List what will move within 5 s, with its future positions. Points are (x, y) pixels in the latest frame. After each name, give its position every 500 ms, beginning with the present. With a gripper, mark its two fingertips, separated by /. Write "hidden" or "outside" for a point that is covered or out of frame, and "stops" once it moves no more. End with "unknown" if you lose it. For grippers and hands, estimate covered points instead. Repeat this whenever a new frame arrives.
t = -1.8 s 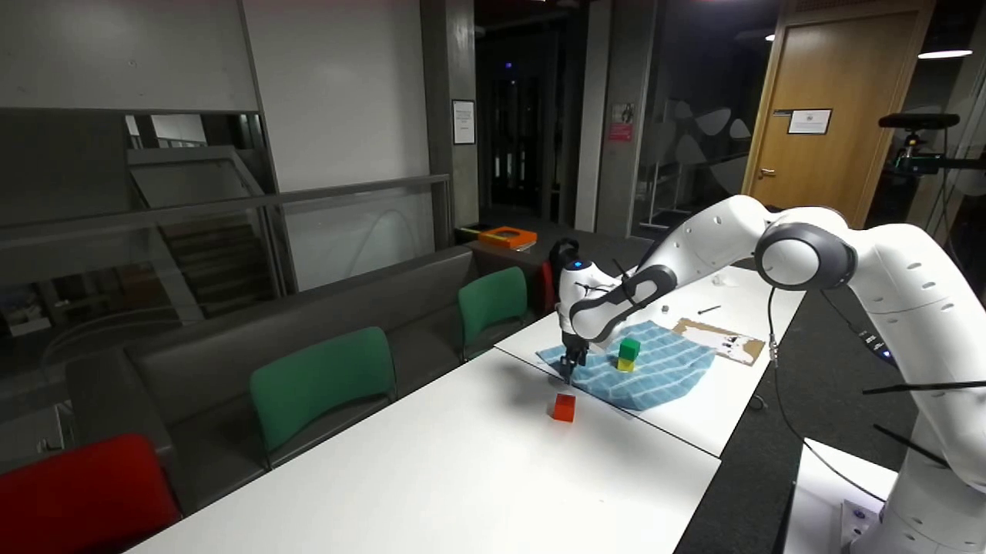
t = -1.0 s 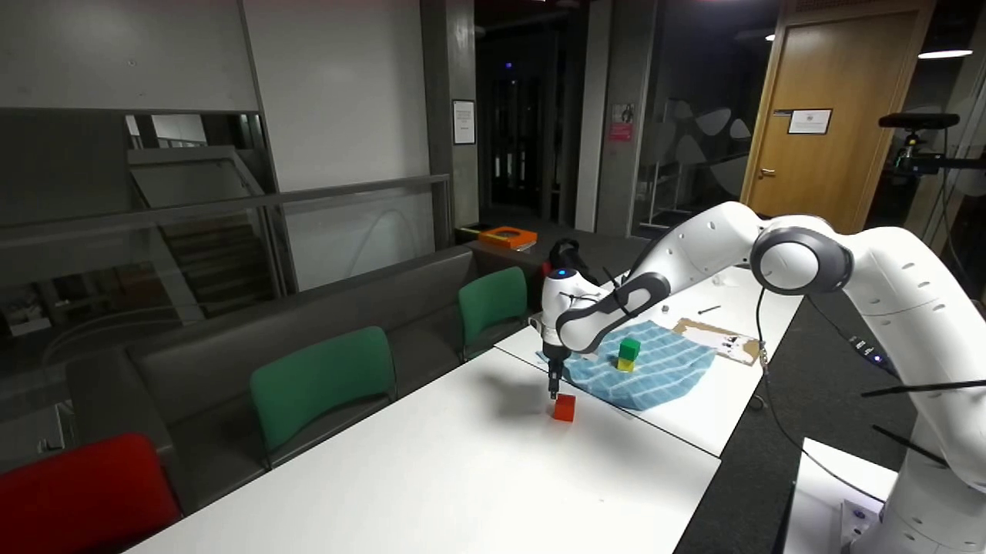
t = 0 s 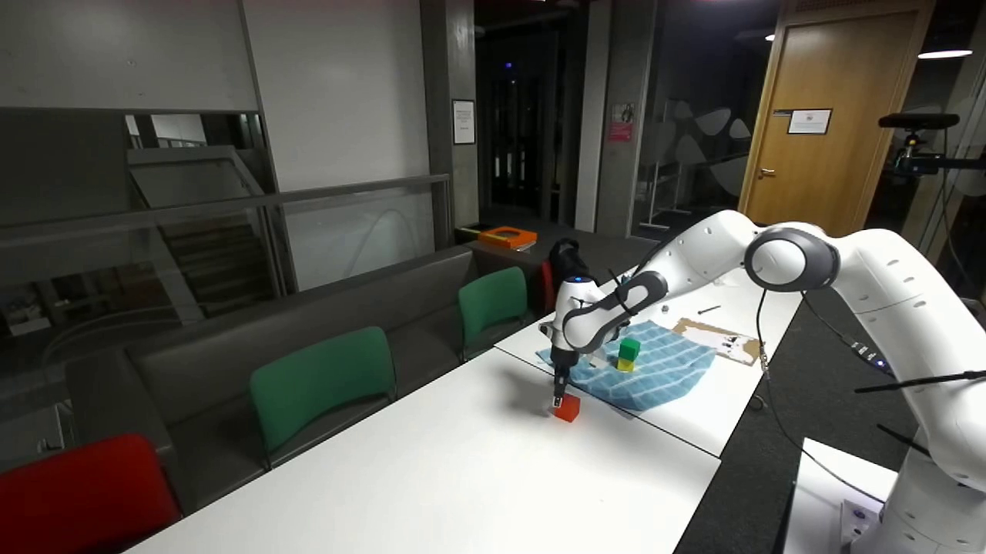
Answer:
red block: (567, 408) (567, 408) (567, 409) (573, 398) (580, 386) (592, 370) (619, 352) (632, 346) (635, 344) stops
gripper: (558, 388)/(557, 406) (562, 391)/(558, 407) (572, 397)/(561, 411) (570, 404)/(562, 412) (574, 392)/(564, 399) (598, 364)/(587, 370) (628, 344)/(618, 350) (637, 341)/(627, 348) stops

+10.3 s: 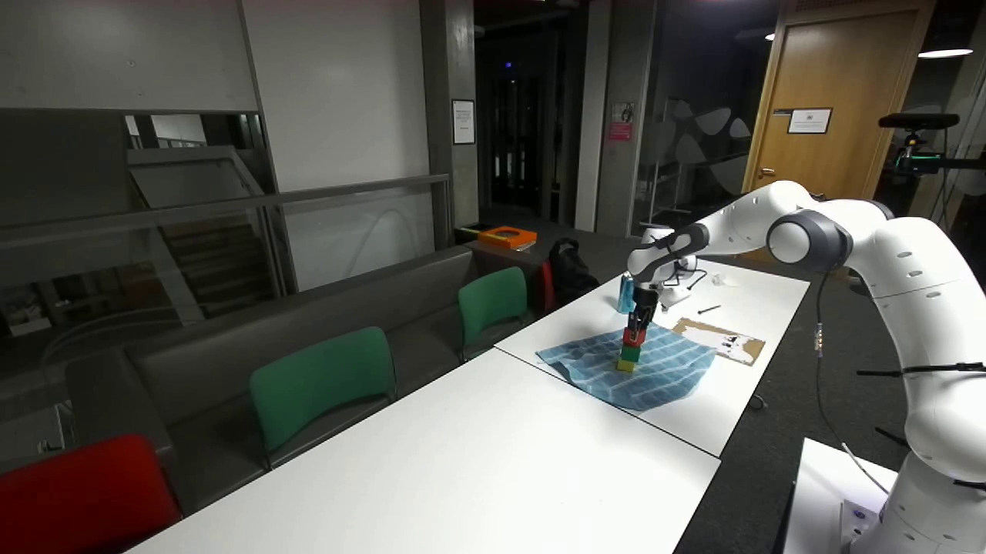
gripper: (642, 336)/(634, 341) (642, 336)/(634, 341) (642, 336)/(634, 341) (642, 336)/(634, 341) (641, 337)/(633, 342) (644, 333)/(630, 341) (644, 333)/(630, 341) (646, 331)/(630, 338) (659, 314)/(641, 320) (671, 329)/(650, 331) (676, 364)/(651, 365)

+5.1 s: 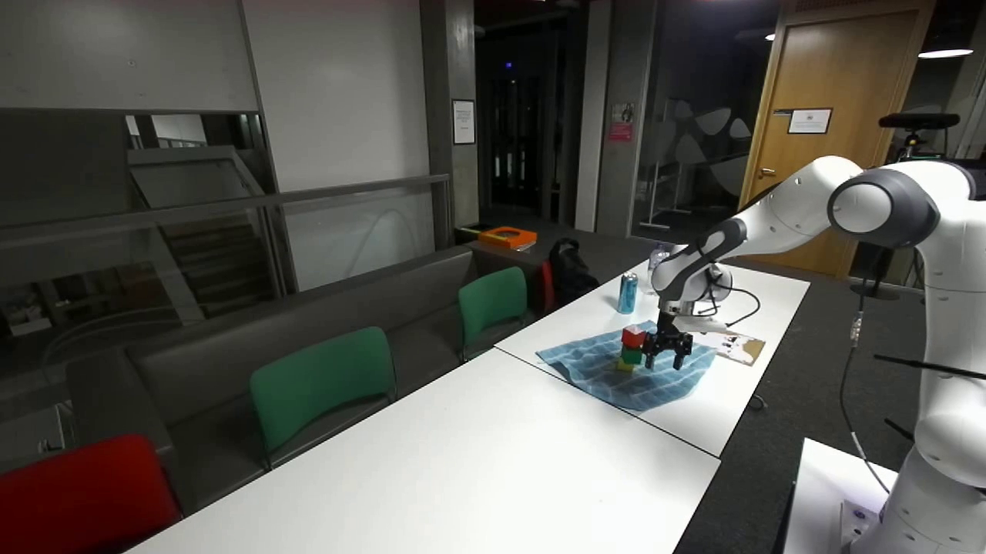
gripper: (676, 369)/(651, 370) (674, 371)/(649, 373) (665, 377)/(644, 379) (652, 381)/(646, 381) (643, 378)/(643, 378) (642, 375)/(641, 375) (639, 370)/(639, 370) (634, 365)/(634, 365) (634, 363)/(634, 363) (635, 365)/(635, 365) (640, 370)/(640, 371)

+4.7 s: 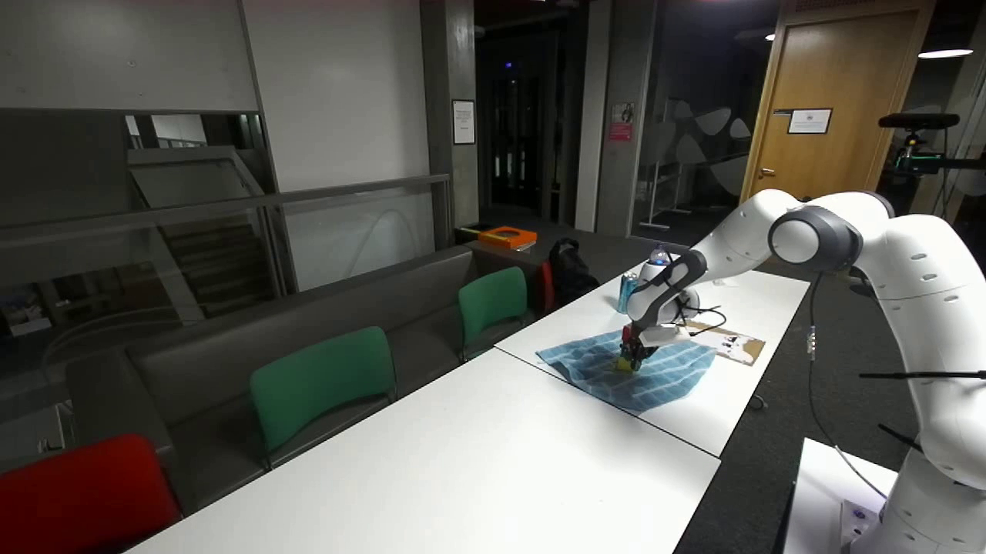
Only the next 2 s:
gripper: (635, 370)/(635, 370) (644, 370)/(644, 370) (654, 367)/(654, 367) (665, 353)/(665, 353) (667, 347)/(666, 348)

